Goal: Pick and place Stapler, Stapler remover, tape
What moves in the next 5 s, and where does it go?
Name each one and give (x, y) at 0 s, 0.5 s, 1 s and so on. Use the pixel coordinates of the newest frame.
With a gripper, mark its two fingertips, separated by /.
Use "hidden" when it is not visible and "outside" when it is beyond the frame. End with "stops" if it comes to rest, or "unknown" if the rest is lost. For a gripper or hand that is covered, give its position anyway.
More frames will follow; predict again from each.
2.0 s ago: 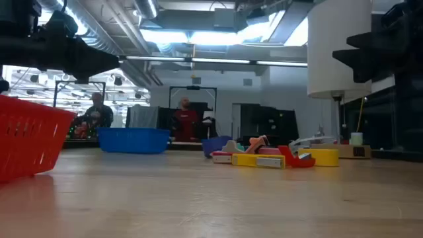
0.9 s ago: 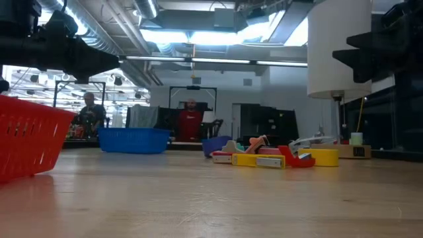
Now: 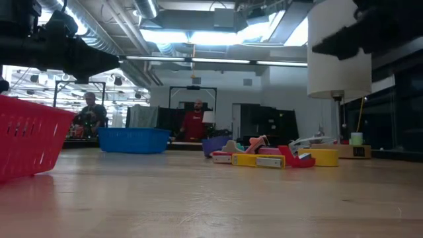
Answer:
blue tape roll: hidden hidden hidden hidden hidden hidden (268, 138) (280, 102) (348, 67) (422, 45) hidden
robot's right gripper: (319, 43)/(310, 49) (267, 39)/(262, 42) (251, 109)/(244, 105) (265, 148)/(257, 143) (275, 159)/(265, 154) (273, 155)/(271, 154) (272, 139)/(270, 138) (280, 98)/(280, 99) (362, 49)/(358, 55) outside outside

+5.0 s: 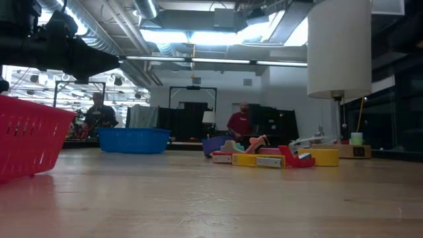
yellow tape roll: (319, 157) (319, 157) (319, 157) (319, 157) (319, 157) (319, 157) (319, 157) (323, 156) (325, 141) (337, 118) (353, 99)
robot's right gripper: outside outside outside outside (376, 69)/(357, 82) (323, 123)/(317, 125) (325, 154)/(319, 152) (327, 161)/(325, 160) (328, 144)/(326, 144) (342, 116)/(340, 117) (359, 91)/(356, 94)

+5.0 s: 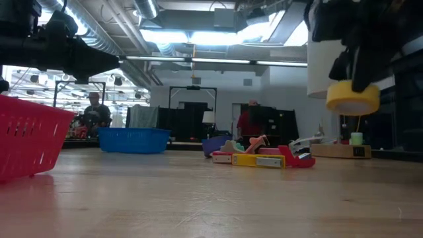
yellow tape roll: (353, 99) (405, 57) hidden hidden hidden hidden hidden hidden hidden hidden hidden
robot's right gripper: (359, 91)/(356, 94) outside outside outside outside outside outside outside outside outside outside

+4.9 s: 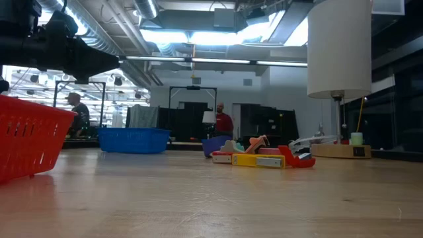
robot's right gripper: outside outside outside outside outside outside outside outside/(422, 12) (284, 33)/(284, 35) (239, 53)/(239, 54) (221, 99)/(222, 100)

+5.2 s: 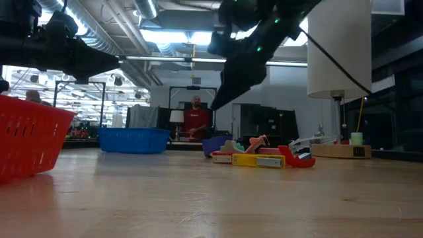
purple tape roll: (217, 147) (217, 148) (217, 150) (218, 151) (218, 151) (217, 151) (217, 151) (218, 151) (219, 148) (225, 134) (231, 119)
robot's right gripper: (212, 112)/(212, 111) (215, 135)/(214, 135) (221, 142)/(220, 141) (221, 143)/(220, 142) (220, 147)/(219, 146) (214, 139)/(214, 139) (215, 141)/(215, 140) (217, 156)/(215, 154) (220, 160)/(219, 158) (226, 156)/(226, 156) (227, 126)/(227, 126)

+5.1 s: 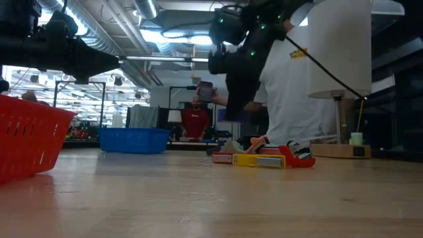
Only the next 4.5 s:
purple tape roll: (233, 116) (237, 101) (248, 88) (286, 74) (354, 71) hidden hidden hidden hidden hidden
robot's right gripper: (228, 119)/(228, 120) (232, 98)/(232, 100) (239, 87)/(239, 89) (282, 72)/(280, 75) (367, 68)/(363, 73) outside outside outside outside outside

